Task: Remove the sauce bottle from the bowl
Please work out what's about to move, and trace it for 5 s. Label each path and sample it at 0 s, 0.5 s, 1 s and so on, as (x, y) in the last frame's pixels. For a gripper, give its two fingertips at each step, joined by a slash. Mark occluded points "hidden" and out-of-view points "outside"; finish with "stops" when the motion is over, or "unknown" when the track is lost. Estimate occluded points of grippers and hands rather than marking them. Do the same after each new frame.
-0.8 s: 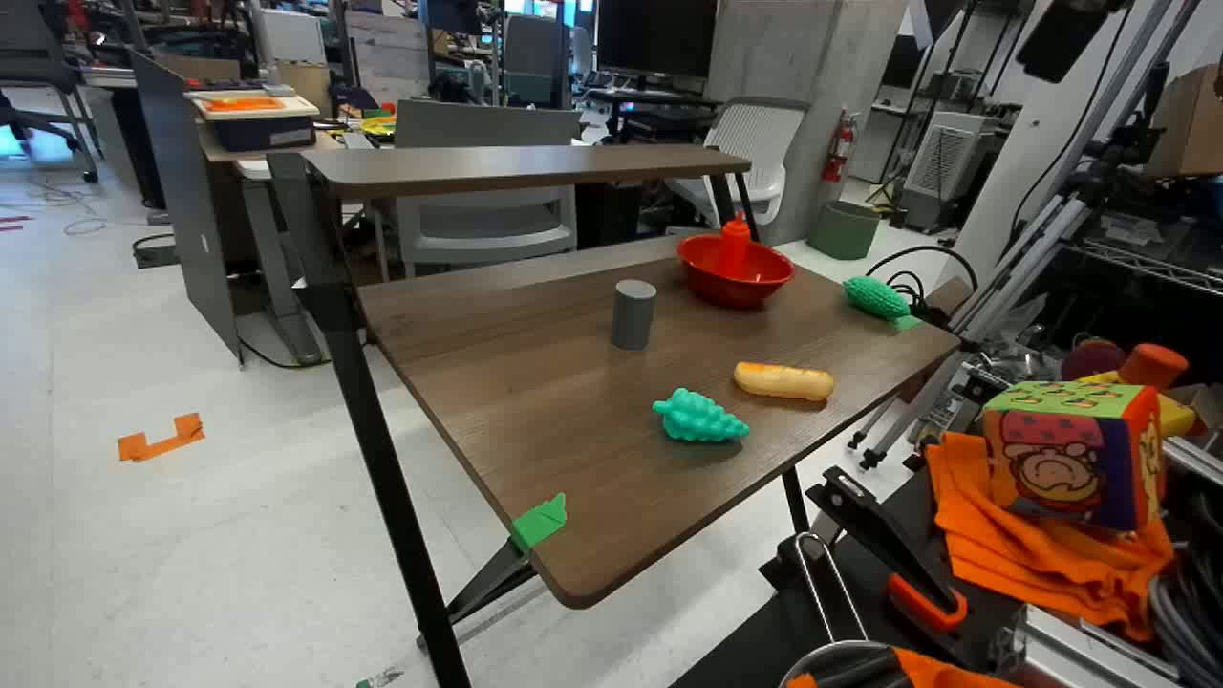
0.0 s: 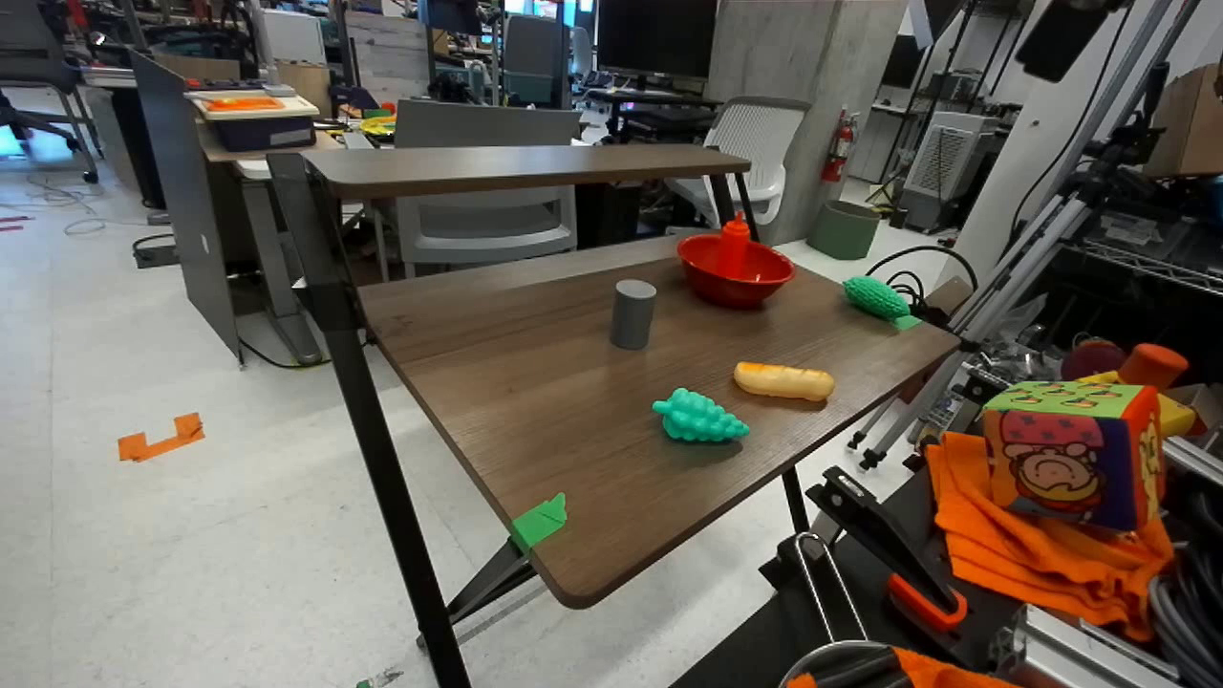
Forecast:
red sauce bottle: (732, 254) (732, 254) (732, 254) (732, 254) (732, 254) (732, 254) (732, 254) (733, 254) (731, 222) (739, 196) (764, 194)
gripper: (1042, 74)/(1041, 66) (983, 45)/(952, 27) (897, 93)/(842, 79) (821, 137)/(763, 127) (780, 162)/(721, 152) (768, 200)/(709, 195) (773, 226)/(714, 227) (760, 239)/(721, 243) (746, 231)/(722, 233) (763, 133)/(737, 132) (809, 127)/(783, 125)

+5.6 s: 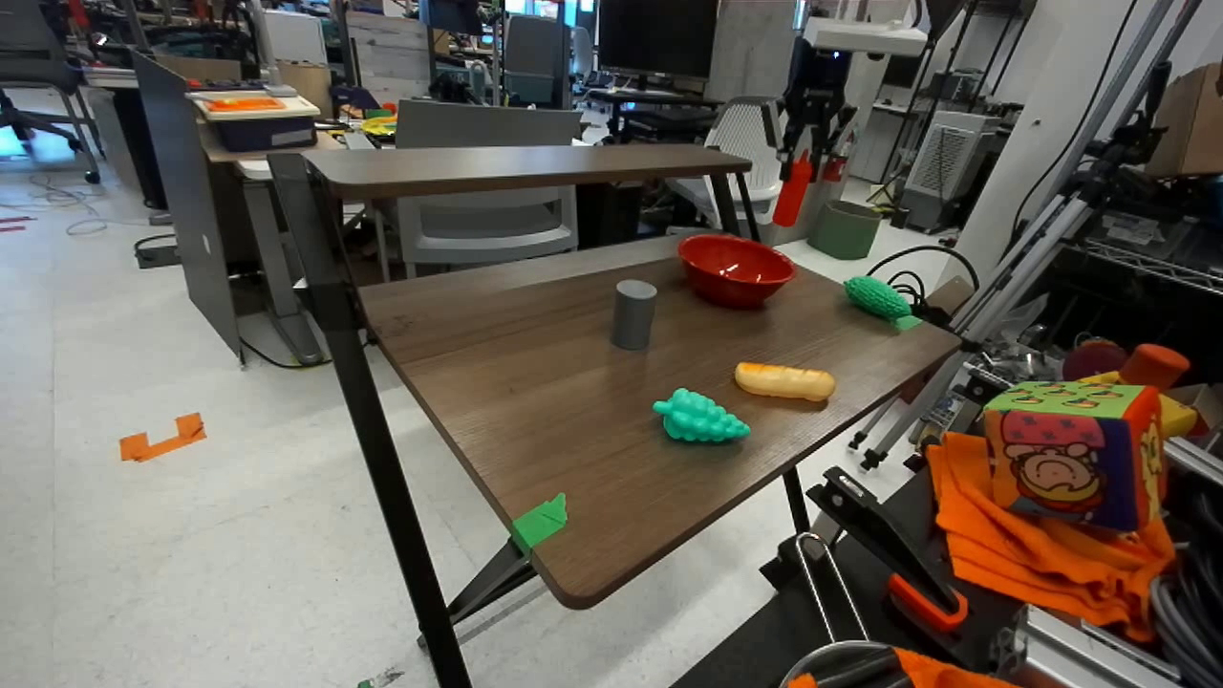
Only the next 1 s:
red sauce bottle: (793, 191) (777, 219) (768, 235)
gripper: (809, 182)/(786, 182) (785, 225)/(764, 224) (792, 228)/(764, 228)

